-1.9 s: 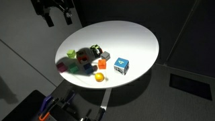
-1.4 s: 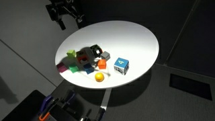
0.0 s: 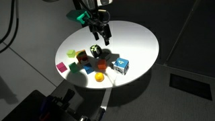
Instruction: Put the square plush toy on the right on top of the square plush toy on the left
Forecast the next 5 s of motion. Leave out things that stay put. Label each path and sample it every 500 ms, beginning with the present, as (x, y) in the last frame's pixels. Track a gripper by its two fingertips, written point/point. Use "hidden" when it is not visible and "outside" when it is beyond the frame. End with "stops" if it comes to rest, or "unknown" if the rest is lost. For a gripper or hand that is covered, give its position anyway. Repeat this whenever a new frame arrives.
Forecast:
gripper: (107, 45)/(98, 40) (112, 50)/(102, 46) (112, 50)/(102, 46) (115, 53)/(105, 49) (121, 58)/(111, 53) (123, 61)/(112, 57) (125, 62)/(114, 58) (126, 65)/(116, 61) (127, 67)/(117, 63) (125, 67)/(119, 64) (123, 65)/(119, 64)

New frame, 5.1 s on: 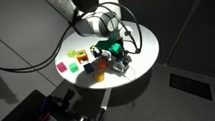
blue and white plush cube with number 4: (121, 64) (116, 54) (111, 47) (108, 46) (107, 46) (107, 46) (104, 43) (99, 39) (95, 36) (93, 36) (93, 39)
gripper: (122, 63)/(119, 62) (117, 51)/(115, 51) (111, 44)/(109, 44) (107, 44)/(105, 44) (108, 44)/(106, 44) (108, 44)/(106, 45) (106, 42)/(104, 43) (100, 37)/(98, 37) (95, 34)/(93, 35) (93, 34)/(91, 35) (93, 36)/(91, 37)

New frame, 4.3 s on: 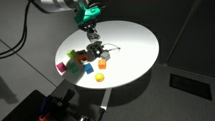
blue and white plush cube with number 4: (93, 36) (93, 37) (93, 40) (94, 42) stops
gripper: (93, 33)/(91, 34) (93, 35)/(92, 36) (93, 37)/(91, 38) (94, 39)/(92, 40) (94, 41)/(92, 42) (94, 42)/(92, 43) (95, 42)/(91, 44) (98, 39)/(88, 44) (98, 35)/(88, 40) (98, 32)/(87, 36) (96, 31)/(84, 35)

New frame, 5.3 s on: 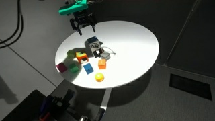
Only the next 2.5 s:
gripper: (95, 32)/(82, 35) (90, 31)/(77, 33) (85, 29)/(71, 31) (81, 27)/(66, 29) (79, 25)/(64, 27) (79, 26)/(64, 28)

